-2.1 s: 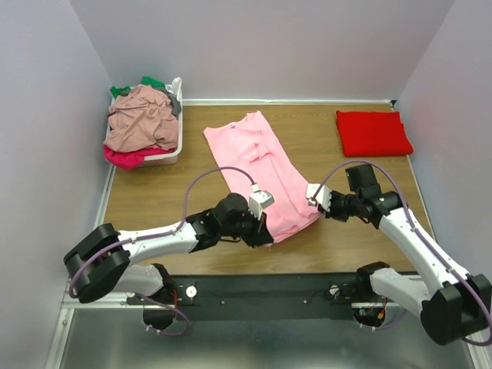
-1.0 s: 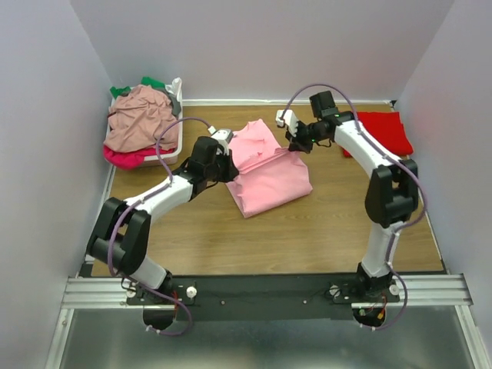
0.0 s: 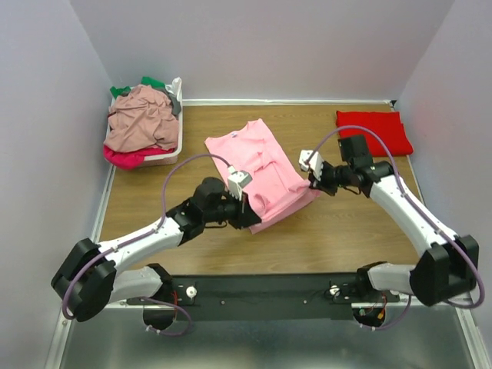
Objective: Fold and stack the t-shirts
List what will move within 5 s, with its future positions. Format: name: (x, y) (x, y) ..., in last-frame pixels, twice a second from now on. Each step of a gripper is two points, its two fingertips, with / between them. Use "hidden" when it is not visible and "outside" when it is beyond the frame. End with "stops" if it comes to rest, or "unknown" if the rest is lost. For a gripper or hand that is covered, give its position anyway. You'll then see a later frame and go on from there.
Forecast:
pink t-shirt: (261, 174) (261, 175) (263, 175) (267, 192) (268, 198) stops
robot's left gripper: (261, 218)/(261, 218) (271, 212)/(271, 212) (280, 211)/(280, 211) (291, 268)/(291, 268) (293, 276)/(293, 276) (290, 259)/(297, 267) (276, 260)/(285, 266) (280, 258)/(289, 262) (286, 262)/(293, 265) (303, 258)/(308, 262) (301, 250)/(307, 253)
robot's right gripper: (310, 186)/(310, 186) (308, 189)/(308, 189) (314, 193)/(314, 193) (332, 227)/(332, 227) (335, 231)/(335, 231) stops

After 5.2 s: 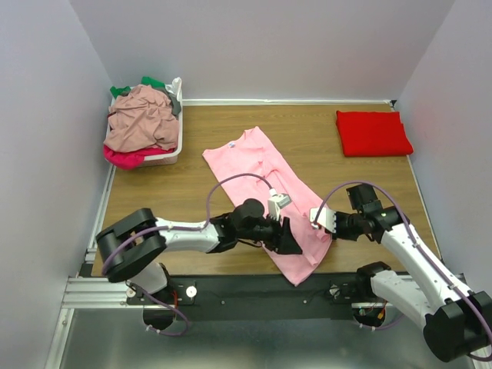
pink t-shirt: (268, 199) (268, 199) (268, 199) (268, 199) (268, 199) (268, 199) (267, 196) (265, 192) (263, 185) (261, 182) (259, 179)
robot's left gripper: (296, 247)/(303, 251) (296, 267)/(303, 277) (307, 262)/(318, 275) (306, 266)/(318, 278) (301, 261)/(313, 273) (304, 263)/(311, 270) (306, 266)/(306, 266) (300, 246)/(300, 246) (283, 217)/(283, 217) (269, 195)/(269, 195) (255, 189)/(255, 189)
robot's right gripper: (334, 232)/(334, 232) (335, 230)/(335, 230) (336, 232)/(336, 232) (336, 230)/(336, 230) (335, 230)/(335, 230) (335, 230)/(335, 230) (333, 228)/(333, 228) (324, 217)/(324, 217) (313, 194)/(313, 194) (300, 176)/(300, 176) (288, 168)/(288, 168)

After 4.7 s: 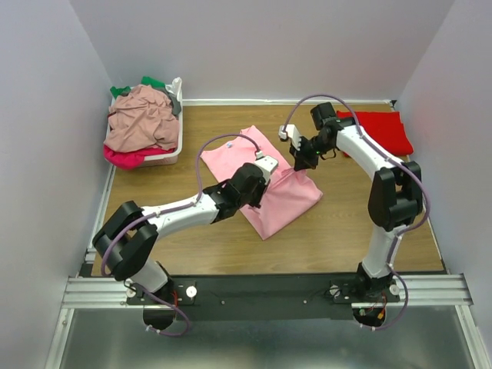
pink t-shirt: (261, 181) (258, 178) (256, 175) (254, 172) (254, 170) (254, 170) (254, 170) (264, 179) (271, 184) stops
robot's left gripper: (262, 192)/(262, 192) (253, 190)/(253, 190) (249, 184)/(249, 184) (248, 180)/(248, 180) (217, 153)/(239, 157) (227, 194)/(245, 195) (236, 201)/(251, 199) (238, 197)/(250, 196) (241, 211)/(255, 212) (237, 197)/(254, 197) (239, 192)/(255, 192)
robot's right gripper: (294, 170)/(294, 170) (286, 166)/(286, 166) (283, 162)/(283, 162) (280, 160)/(280, 160) (278, 139)/(286, 134) (293, 156)/(304, 149) (299, 179)/(308, 175) (306, 193)/(306, 193) (317, 201)/(326, 196) (303, 180)/(312, 176) (297, 178)/(300, 176)

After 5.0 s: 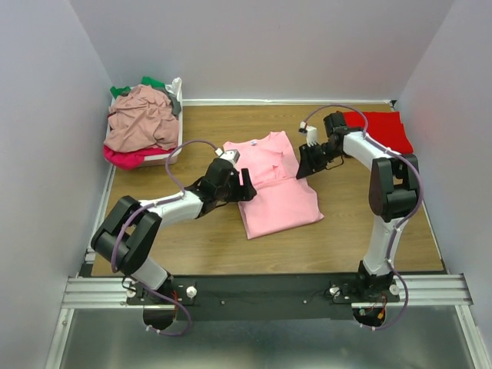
robot's left gripper: (239, 192)/(255, 192) (238, 191)/(254, 191) (247, 191)/(247, 191) (243, 183)/(243, 183) (237, 184)/(241, 184) (230, 180)/(240, 180) (227, 170)/(233, 171) (241, 198)/(261, 212) (244, 194)/(253, 220) (249, 212)/(251, 237) (252, 209)/(255, 233)
robot's right gripper: (297, 178)/(300, 176) (294, 176)/(296, 175) (291, 176)/(292, 175) (287, 173)/(287, 173) (292, 172)/(298, 169) (301, 161)/(308, 157) (307, 199)/(310, 175) (311, 220)/(309, 196) (312, 220)/(309, 195) (313, 222)/(309, 198) (314, 225)/(309, 200)

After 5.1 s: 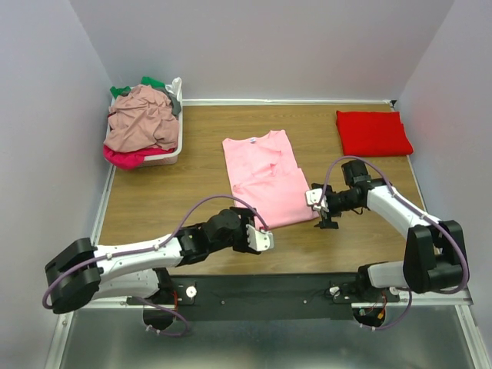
pink t-shirt: (269, 182) (269, 182) (269, 181) (271, 184) (272, 187) (280, 201) (279, 189) (278, 172) (279, 164) (279, 176) (277, 196)
robot's left gripper: (252, 211)/(255, 234) (253, 218)/(253, 234) (250, 225)/(250, 228) (252, 228)/(252, 229) (254, 232)/(254, 232) (264, 245)/(264, 245) (257, 212)/(257, 212) (244, 170)/(244, 170) (249, 153)/(249, 153) (261, 198)/(261, 198) (266, 239)/(266, 239)
robot's right gripper: (314, 225)/(309, 200) (313, 225)/(308, 202) (313, 223)/(308, 201) (305, 218)/(303, 205) (307, 213)/(307, 213) (317, 231)/(317, 231) (309, 195)/(309, 195) (297, 161)/(297, 161) (304, 157)/(304, 157) (311, 205)/(311, 205) (321, 227)/(321, 227)

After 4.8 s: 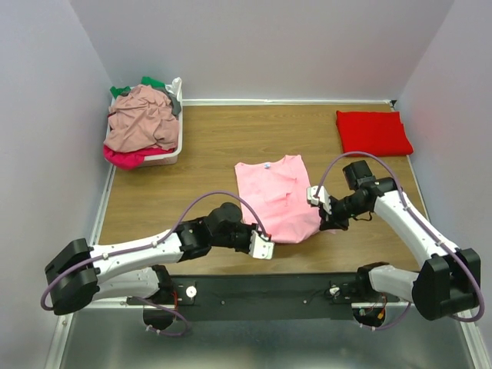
pink t-shirt: (279, 200) (275, 191) (271, 181) (268, 173) (267, 165) (266, 163) (266, 163) (269, 161) (273, 159) stops
robot's left gripper: (267, 239)/(267, 239) (259, 221)/(259, 221) (232, 174)/(232, 174) (234, 162)/(234, 162) (219, 127)/(236, 142) (205, 118)/(227, 127) (212, 158)/(229, 166) (213, 158)/(230, 167) stops
robot's right gripper: (320, 228)/(320, 228) (314, 194)/(314, 194) (283, 156)/(283, 156) (281, 150)/(281, 150) (286, 142)/(302, 134) (290, 135)/(299, 132) (284, 147)/(290, 144) (286, 147)/(289, 146) (297, 137)/(297, 137) (295, 138)/(313, 133) (290, 144)/(301, 141)

